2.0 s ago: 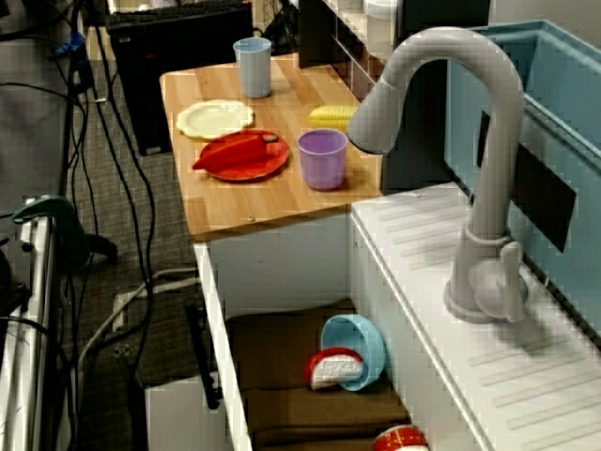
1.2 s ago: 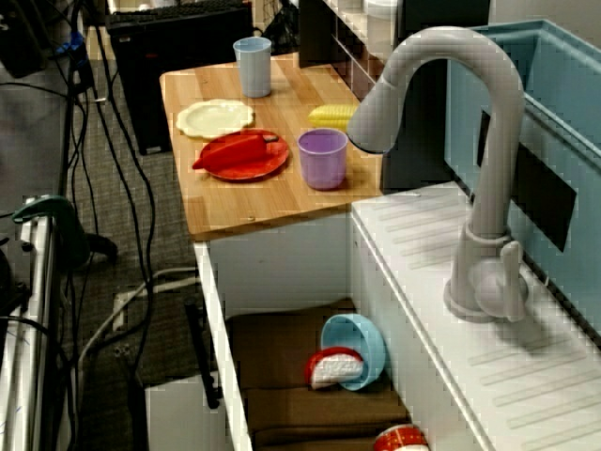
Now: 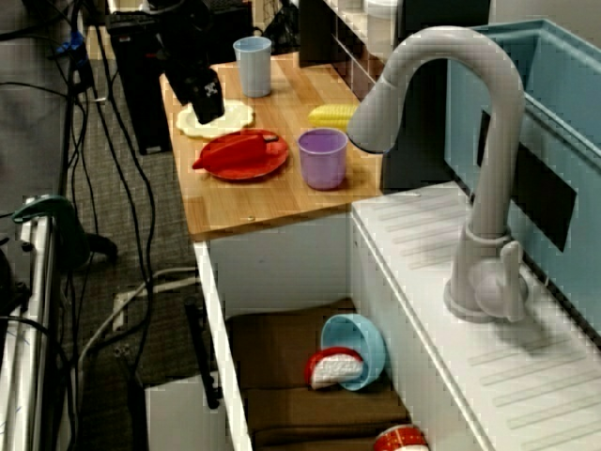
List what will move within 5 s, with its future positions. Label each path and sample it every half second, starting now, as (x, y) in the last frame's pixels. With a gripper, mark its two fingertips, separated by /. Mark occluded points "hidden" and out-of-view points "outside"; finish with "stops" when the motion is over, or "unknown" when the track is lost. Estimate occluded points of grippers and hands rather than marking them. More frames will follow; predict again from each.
red chili pepper: (235, 153) (235, 153) (235, 153) (235, 153) (235, 153) (233, 154) (232, 154) (225, 137) (216, 109) (208, 85) (203, 80)
black robot gripper: (212, 119)/(185, 101) (228, 133)/(202, 116) (234, 145)/(209, 127) (234, 150)/(210, 132) (235, 156)/(211, 137) (232, 158)/(213, 141) (228, 160)/(214, 145) (222, 144)/(210, 131) (213, 117)/(201, 105) (206, 95)/(193, 83) (200, 90)/(188, 79)

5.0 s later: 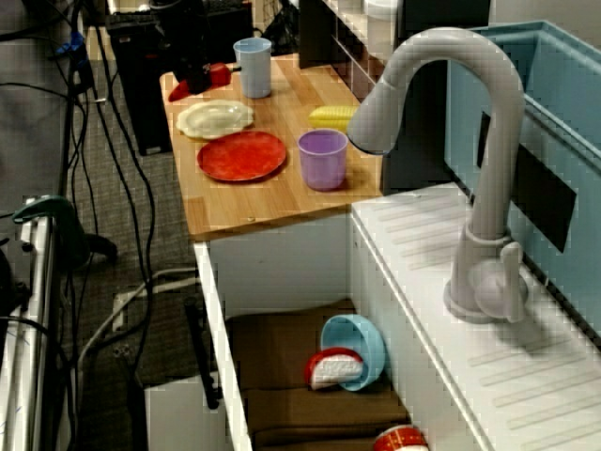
red chili pepper: (203, 80) (200, 92) (204, 108) (208, 110) stops
black robot gripper: (200, 90)/(188, 79) (198, 101)/(185, 89) (202, 116)/(187, 103) (210, 109)/(190, 96) (226, 103)/(203, 91) (239, 107)/(216, 94) (253, 111)/(229, 97) (275, 119)/(263, 101) (276, 123)/(284, 103) (271, 132)/(284, 110) (283, 136)/(296, 112)

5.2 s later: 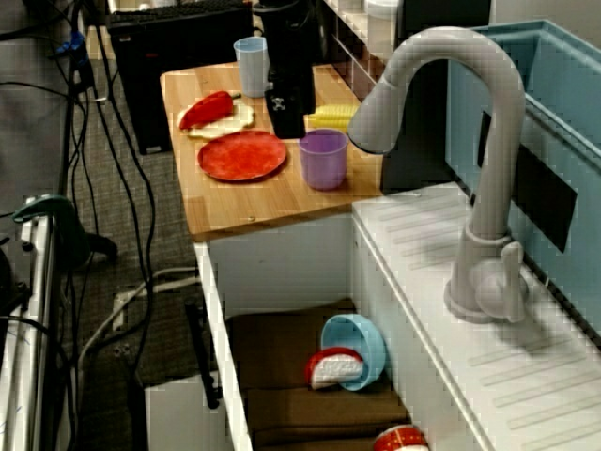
purple cup: (323, 159) (323, 159) (323, 159) (323, 159) (323, 159) (320, 158) (304, 156) (286, 145) (263, 97) (239, 101) (223, 139)
black robot gripper: (290, 137)/(302, 113) (305, 137)/(313, 112) (312, 145)/(316, 119) (318, 152)/(317, 127) (320, 167)/(317, 140) (319, 176)/(315, 150) (305, 166)/(303, 146) (290, 148)/(289, 134) (265, 96)/(264, 85) (236, 97)/(238, 86) (219, 136)/(222, 123)

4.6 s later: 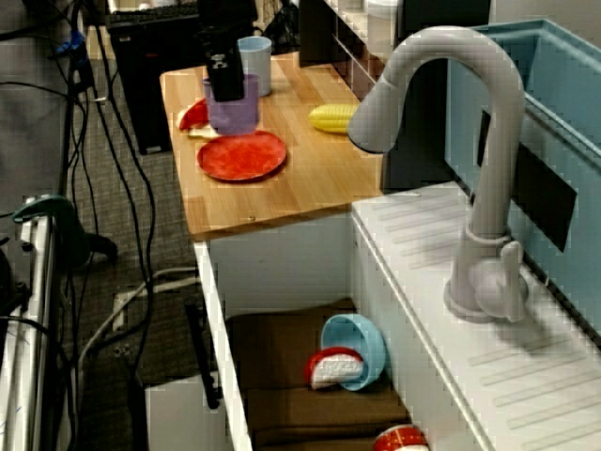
purple cup: (232, 103) (221, 148) (226, 190) (256, 261) (347, 356) (383, 394) stops
black robot gripper: (229, 100)/(231, 88) (217, 145)/(219, 131) (221, 193)/(224, 176) (231, 220)/(231, 182) (224, 208)/(223, 171) (218, 179)/(212, 148) (212, 137)/(197, 115) (207, 116)/(187, 99) (202, 110)/(180, 95) (200, 104)/(175, 91) (203, 103)/(178, 90)

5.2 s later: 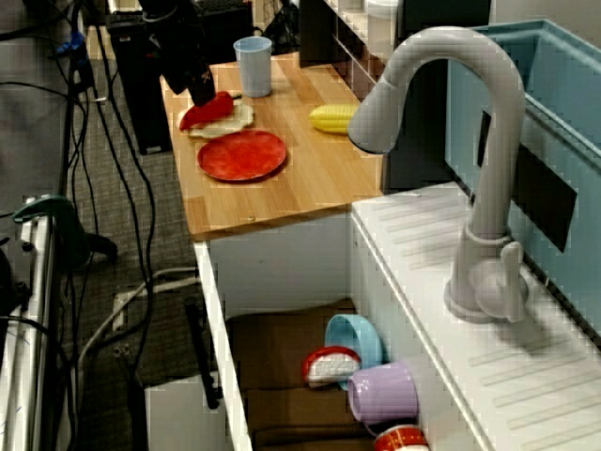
red chili pepper: (208, 110) (208, 110) (208, 110) (208, 109) (206, 103) (203, 87) (210, 90) (220, 98) (229, 105) (235, 121) (240, 144)
black robot gripper: (205, 102)/(179, 90) (209, 107)/(184, 95) (213, 112)/(188, 99) (214, 114)/(193, 101) (211, 107)/(195, 95) (207, 91)/(191, 80) (214, 95)/(198, 83) (224, 103)/(207, 91) (233, 111)/(216, 99) (239, 125)/(220, 112) (242, 138)/(217, 125)

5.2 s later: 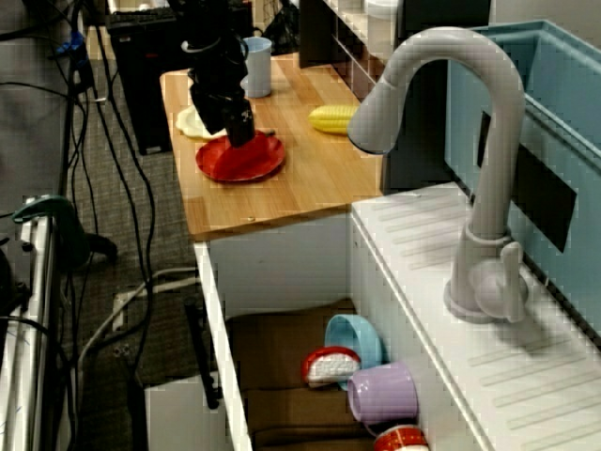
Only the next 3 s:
black robot gripper: (243, 143)/(216, 130) (231, 119)/(206, 108) (223, 96)/(212, 82) (221, 82)/(219, 66) (224, 70)/(219, 55) (227, 60)/(219, 44) (234, 57)/(225, 41)

